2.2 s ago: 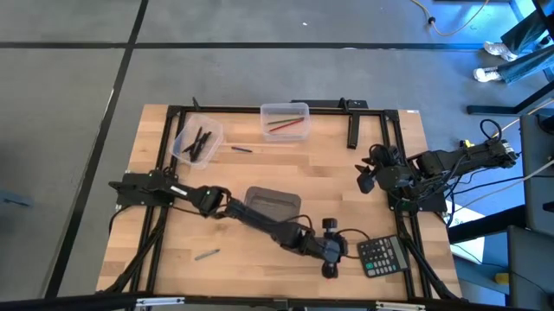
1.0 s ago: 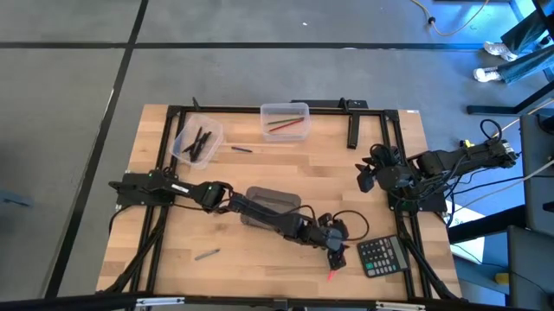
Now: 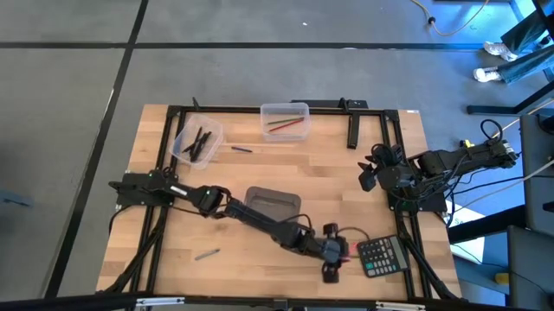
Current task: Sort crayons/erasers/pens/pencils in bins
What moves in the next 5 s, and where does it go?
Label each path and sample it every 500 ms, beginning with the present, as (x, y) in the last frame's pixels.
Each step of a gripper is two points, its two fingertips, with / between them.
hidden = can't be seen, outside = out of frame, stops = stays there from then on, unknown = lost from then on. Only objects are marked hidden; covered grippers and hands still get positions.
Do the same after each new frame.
pink pencil: (341, 260) (343, 257) (339, 254) (337, 246) (332, 244) (331, 248) (335, 247) (337, 237) (340, 227) (338, 203) (326, 171)
robot's left gripper: (350, 252)/(350, 259) (348, 260)/(347, 267) (345, 257)/(344, 265) (343, 246)/(342, 254) (339, 241)/(341, 249) (335, 241)/(336, 249) (334, 246)/(334, 248) (338, 243)/(338, 243) (342, 231)/(342, 232) (343, 207)/(343, 207) (328, 173)/(328, 173)
robot's right gripper: (359, 164)/(365, 158) (359, 163)/(365, 158) (359, 163)/(366, 158) (360, 164)/(367, 158) (360, 165)/(367, 159) (361, 165)/(367, 160) (361, 166)/(368, 161) (362, 165)/(368, 160) (367, 160)/(374, 155) (368, 155)/(376, 151) (370, 152)/(377, 148)

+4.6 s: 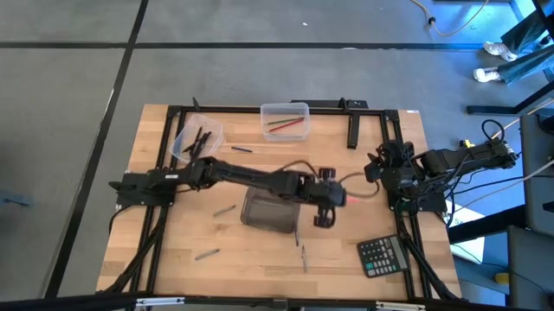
pink pencil: (338, 198) (322, 164) (287, 124) (280, 120) (285, 132) stops
robot's left gripper: (340, 199)/(340, 199) (324, 166)/(324, 167) (298, 124)/(298, 124) (283, 118)/(283, 119) (292, 116)/(293, 120) (303, 124)/(303, 130) (303, 133)/(303, 138) (296, 134)/(297, 139) (272, 148)/(273, 153) (246, 142)/(248, 147) (241, 142)/(243, 147)
robot's right gripper: (369, 154)/(376, 150) (369, 152)/(377, 148) (369, 153)/(377, 149) (367, 153)/(374, 149) (366, 152)/(373, 148) (362, 153)/(370, 148) (343, 153)/(350, 146) (314, 176)/(317, 166) (304, 178)/(306, 169) (300, 168)/(301, 158) (299, 159)/(299, 150)

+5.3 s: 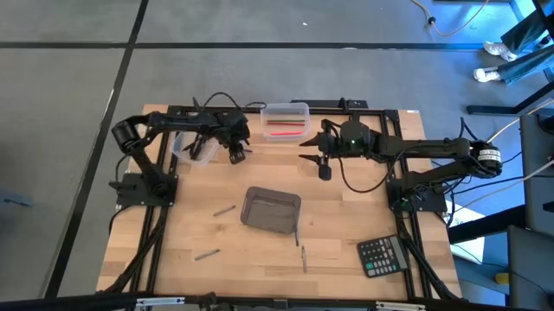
robot's left gripper: (240, 147)/(242, 151) (240, 147)/(241, 152) (240, 147)/(241, 152) (251, 144)/(251, 148) (246, 147)/(247, 151) (242, 148)/(243, 152) (240, 151)/(241, 153) (249, 149)/(249, 150) (271, 169)/(271, 170) (273, 213)/(273, 213) (271, 213)/(271, 215)
robot's right gripper: (299, 156)/(300, 146) (302, 159)/(302, 149) (303, 158)/(304, 148) (305, 150)/(306, 141) (305, 150)/(307, 141) (305, 150)/(307, 141) (305, 150)/(307, 141) (305, 150)/(307, 141) (316, 140)/(319, 131) (317, 139)/(320, 130) (314, 153)/(317, 145)

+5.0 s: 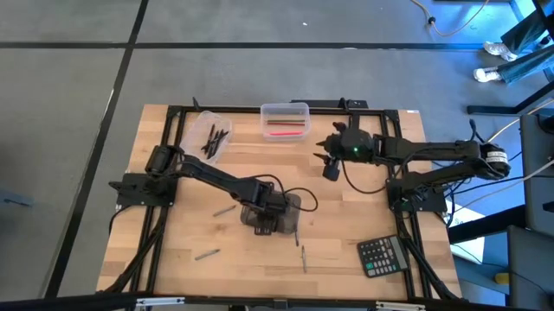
gray crayon: (224, 211) (224, 211) hidden hidden hidden (224, 211) hidden hidden hidden hidden (272, 203)
robot's left gripper: (271, 213)/(271, 215) (271, 206)/(271, 212) (249, 206)/(250, 212) (226, 208)/(227, 213) (217, 209)/(218, 213) (218, 211)/(218, 213) (214, 207)/(214, 207) (234, 204)/(234, 205) (271, 212)/(271, 213) (270, 211)/(270, 213) (267, 205)/(267, 211)
robot's right gripper: (314, 153)/(317, 145) (318, 163)/(321, 154) (320, 170)/(324, 161) stops

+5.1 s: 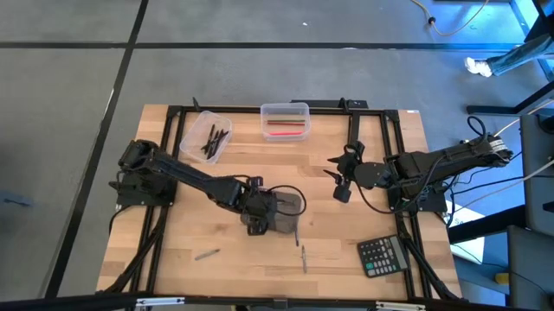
robot's left gripper: (266, 205)/(267, 211) (230, 245)/(231, 252) (202, 255)/(204, 261) (204, 253)/(206, 258) (205, 252)/(206, 255) (214, 248)/(214, 249) (250, 234)/(250, 235) (271, 205)/(271, 206) (270, 205)/(270, 208) (287, 208)/(287, 214) (313, 249)/(311, 253)
robot's right gripper: (324, 171)/(328, 161) (324, 172)/(327, 162) (323, 169)/(326, 159) (323, 172)/(326, 162) (325, 178)/(328, 169) (332, 186)/(335, 177) (333, 189)/(337, 180) (335, 188)/(338, 179) (335, 186)/(339, 177) (336, 170)/(342, 161) (337, 182)/(341, 172)

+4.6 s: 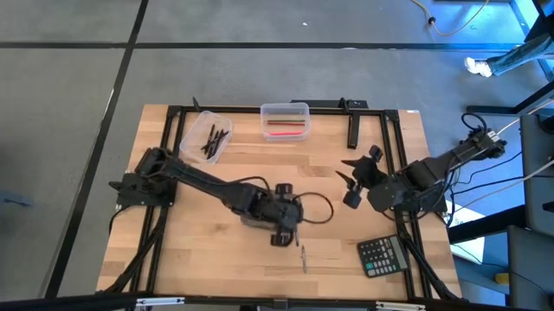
robot's left gripper: (297, 213)/(296, 219) (316, 255)/(313, 259) (310, 262)/(306, 265) (310, 259)/(306, 261) (309, 253)/(306, 256) (307, 252)/(307, 253) (322, 238)/(321, 239) (296, 215)/(296, 216) (274, 199)/(274, 199) (265, 203)/(265, 205) (267, 201)/(268, 207)
robot's right gripper: (337, 171)/(342, 162) (337, 184)/(341, 174) (338, 185)/(341, 175) (337, 185)/(341, 175) (337, 186)/(341, 176) (338, 186)/(341, 176) (341, 186)/(344, 176) (345, 184)/(349, 175) stops

